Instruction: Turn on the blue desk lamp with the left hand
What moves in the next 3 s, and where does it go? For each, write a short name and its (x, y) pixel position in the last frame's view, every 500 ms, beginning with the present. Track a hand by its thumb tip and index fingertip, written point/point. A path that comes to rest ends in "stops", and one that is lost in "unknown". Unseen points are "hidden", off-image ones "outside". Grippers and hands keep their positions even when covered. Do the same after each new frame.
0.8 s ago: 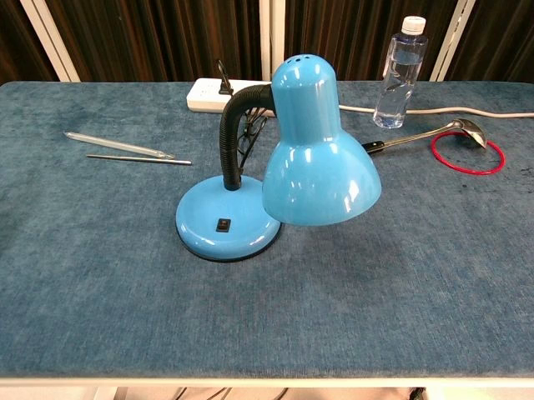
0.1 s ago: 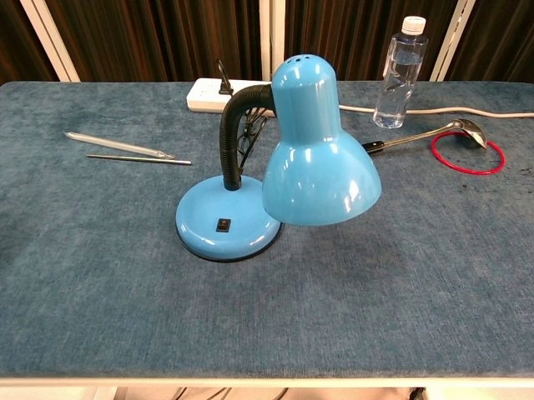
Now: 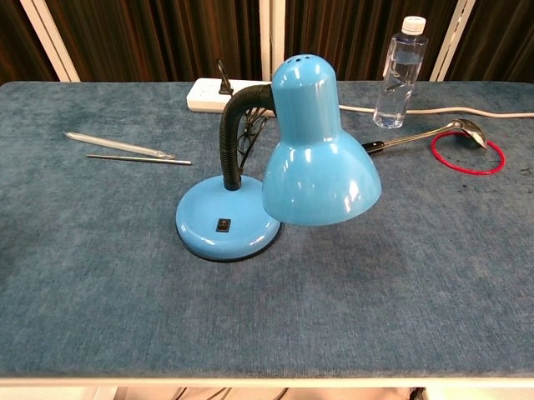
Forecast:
left robot hand: outside (26, 253)/(85, 199) (112, 268)/(171, 211) (166, 278)/(224, 220) (164, 285)/(226, 227) (158, 263)/(215, 204) outside

